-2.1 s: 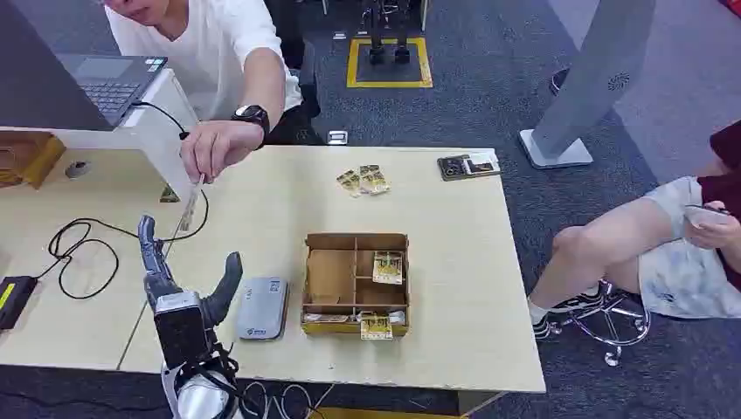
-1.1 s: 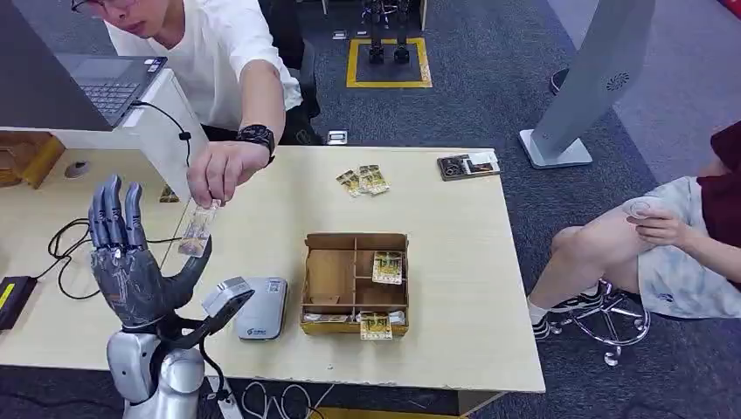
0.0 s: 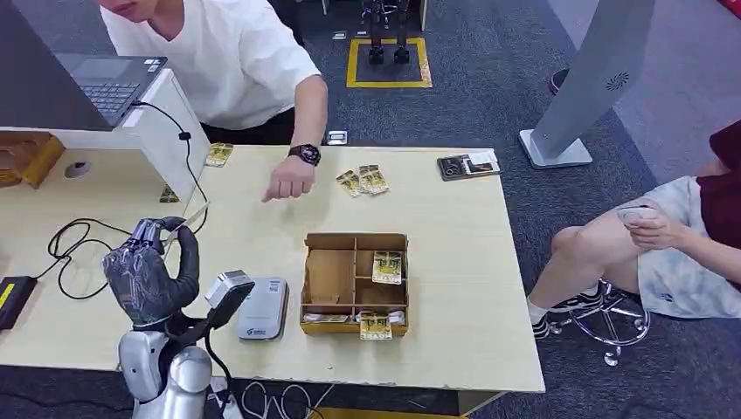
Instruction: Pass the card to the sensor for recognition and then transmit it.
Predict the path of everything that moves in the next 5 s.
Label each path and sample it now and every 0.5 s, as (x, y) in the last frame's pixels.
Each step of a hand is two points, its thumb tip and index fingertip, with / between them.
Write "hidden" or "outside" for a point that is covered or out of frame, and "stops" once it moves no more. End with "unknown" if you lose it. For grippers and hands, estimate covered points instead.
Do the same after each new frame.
printed plastic card: (185, 223) (188, 227) (242, 247) (262, 266) (259, 271) (270, 279) (271, 276) (263, 277) (251, 276) (241, 272) (234, 254)
white handheld device: (639, 215) (655, 216) (647, 222) (619, 233) (606, 234) (596, 238) (592, 246) (588, 253) (590, 252) (594, 246) (613, 219)
robot hand: (183, 228)/(178, 221) (182, 237)/(171, 233) (233, 257)/(222, 252) (254, 273)/(242, 267) (252, 275)/(241, 268) (262, 278)/(251, 271) (262, 277)/(251, 270) (255, 280)/(245, 275) (245, 282)/(235, 276) (235, 280)/(226, 273) (227, 263)/(219, 256)
human hand on the left: (279, 190)/(264, 200) (293, 182)/(291, 190) (293, 182)/(291, 190) (293, 182)/(291, 190) (293, 182)/(291, 190) (293, 182)/(291, 190) (293, 183)/(292, 191) (294, 183)/(292, 191) (294, 183)/(292, 191) (293, 183)/(291, 191) (286, 184)/(290, 193)
human hand on the right: (634, 221)/(625, 226) (656, 208)/(639, 223) (650, 215)/(630, 228) (621, 226)/(604, 240) (611, 228)/(594, 241) (599, 231)/(584, 245) (593, 240)/(587, 259) (589, 246)/(585, 266) (589, 245)/(584, 264) (593, 239)/(587, 257) (614, 215)/(603, 227)

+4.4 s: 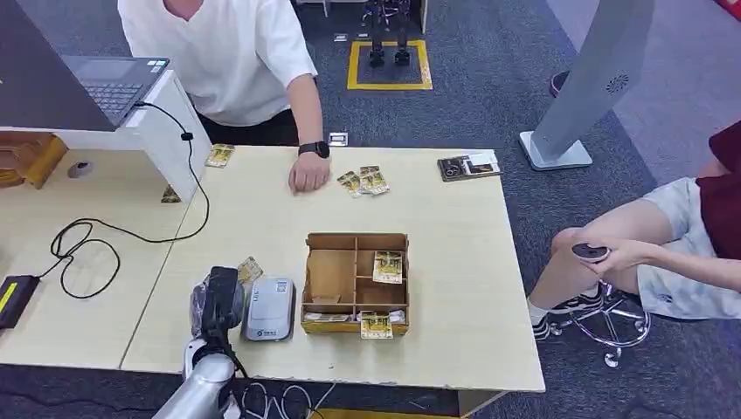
printed plastic card: (242, 275) (236, 258) (229, 240) (236, 211) (234, 194) (236, 192) (227, 174) (218, 156) stops
white handheld device: (591, 251) (609, 224) (628, 197) (599, 179) (581, 183) (593, 181) (627, 188) (661, 194) (696, 197) (720, 192) (715, 197)
robot hand: (236, 284)/(227, 277) (229, 266)/(220, 260) (221, 249)/(213, 243) (228, 221)/(219, 213) (229, 203)/(220, 193) (230, 201)/(221, 192) (235, 214)/(208, 186) (240, 227)/(195, 179) (263, 243)/(193, 190) (281, 281)/(219, 223) (302, 315)/(258, 255)
human hand on the left: (294, 183)/(292, 191) (287, 184)/(290, 193) (280, 185)/(288, 194) (241, 157)/(254, 174) (234, 177)/(244, 185) (247, 179)/(250, 192) (224, 167)/(227, 181) (201, 155)/(204, 169) (210, 153)/(213, 167) (215, 145)/(220, 169) (220, 154)/(228, 165)
human hand on the right: (589, 244)/(584, 263) (610, 220)/(600, 233) (630, 196)/(616, 203) (609, 170)/(585, 184) (589, 174)/(570, 190) (600, 171)/(577, 186) (636, 180)/(611, 193) (671, 189)/(645, 199) (703, 194)/(681, 198) (728, 193)/(707, 192) (723, 200)/(699, 196)

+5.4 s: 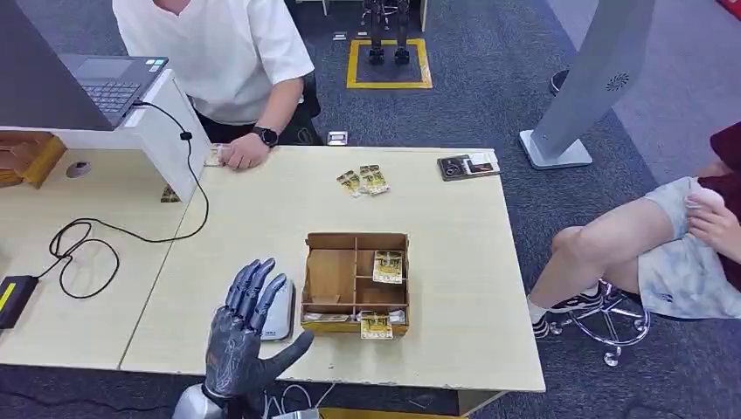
white handheld device: (706, 200) (690, 208) (683, 212) (682, 211) (684, 208) (690, 205) (700, 203) (707, 198) (697, 190) (685, 189) (675, 189)
robot hand: (309, 333)/(282, 277) (314, 349)/(306, 294) (311, 354)/(317, 302) (302, 353)/(315, 302) (294, 354)/(311, 299) (289, 350)/(307, 295) (286, 351)/(302, 294) (287, 359)/(306, 301) (298, 366)/(320, 308) (307, 362)/(330, 304) (315, 356)/(338, 299)
human hand on the right: (714, 201)/(690, 199) (691, 206)/(673, 204) (682, 208)/(666, 208) (681, 209)/(665, 209) (682, 207)/(666, 207) (688, 204)/(671, 205) (697, 203)/(680, 204) (705, 198)/(687, 198) (696, 189)/(677, 190) (686, 188)/(666, 190) (677, 188)/(657, 191)

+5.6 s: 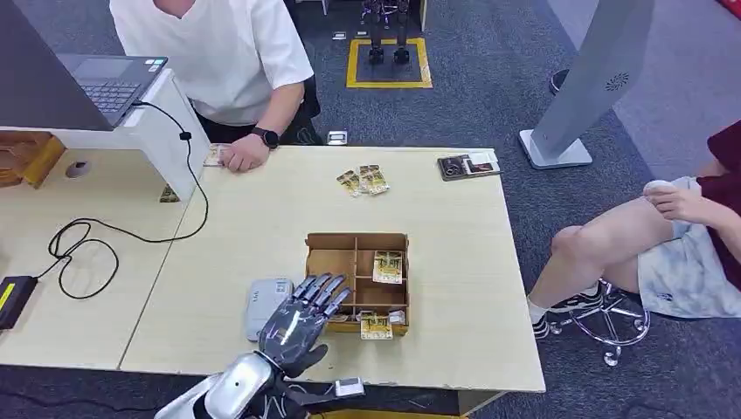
divided cardboard box: (355, 285) (353, 288) (353, 300) (357, 306) stops
yellow and white card: (326, 317) (329, 322) (330, 325) (331, 329) (330, 332) (328, 332) (324, 322) (319, 305) (314, 288) (303, 246) (291, 196)
white handheld device: (662, 190) (661, 191) (665, 191) (665, 190) (665, 191) (665, 192) (665, 185) (665, 172) (665, 160) (637, 154) (598, 152)
robot hand: (324, 348)/(348, 292) (330, 329)/(339, 315) (333, 332)/(344, 322) (333, 336)/(341, 325) (331, 339)/(338, 328) (329, 338)/(337, 328) (324, 328)/(332, 318) (318, 311)/(325, 301) (312, 295)/(318, 284) (299, 251)/(305, 242) (286, 200)/(290, 190)
human hand on the left: (220, 157)/(225, 167) (220, 157)/(225, 167) (220, 157)/(225, 167) (220, 157)/(225, 167) (220, 157)/(225, 167) (220, 157)/(225, 167) (232, 154)/(235, 166) (253, 149)/(254, 165) (273, 144)/(272, 164) (290, 154)/(287, 186) (301, 171)/(298, 210)
human hand on the right: (666, 188)/(646, 192) (665, 190)/(646, 194) (668, 189)/(648, 194) (669, 189)/(650, 195) (668, 190)/(650, 196) (668, 191)/(650, 197) (669, 184)/(649, 189) (670, 173)/(648, 176) (671, 162)/(647, 164) (647, 153)/(621, 159) (612, 146)/(584, 159)

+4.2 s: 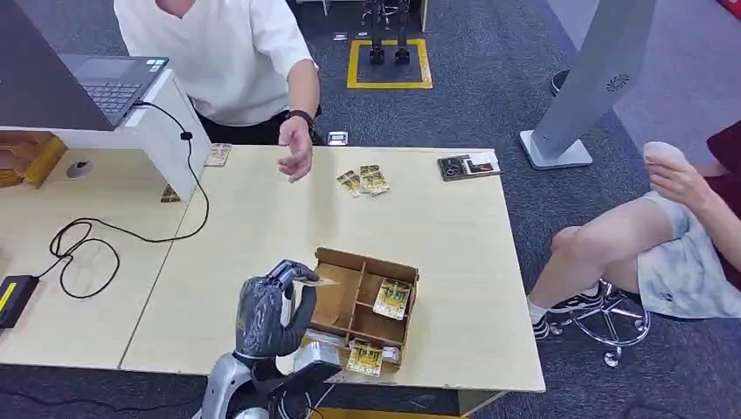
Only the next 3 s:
yellow and white card: (313, 281) (297, 223) (291, 189) (256, 168) (220, 156) stops
white handheld device: (665, 155) (619, 153) (593, 150) (596, 152) (627, 157) (675, 160) (694, 163)
robot hand: (309, 288)/(315, 278) (293, 227)/(298, 217) (286, 194)/(289, 184) (293, 202)/(282, 163) (301, 218)/(275, 152) (307, 226)/(265, 161) (311, 233)/(252, 167)
human hand on the left: (281, 142)/(279, 163) (295, 161)/(293, 201) (300, 175)/(295, 198) (261, 167)/(257, 174) (219, 153)/(216, 163) (208, 153)/(207, 167) (203, 156)/(204, 170)
human hand on the right: (671, 157)/(646, 159) (631, 150)/(604, 159) (606, 144)/(579, 156) (610, 145)/(580, 157) (642, 150)/(610, 161) (689, 157)/(657, 162) (705, 163)/(676, 163)

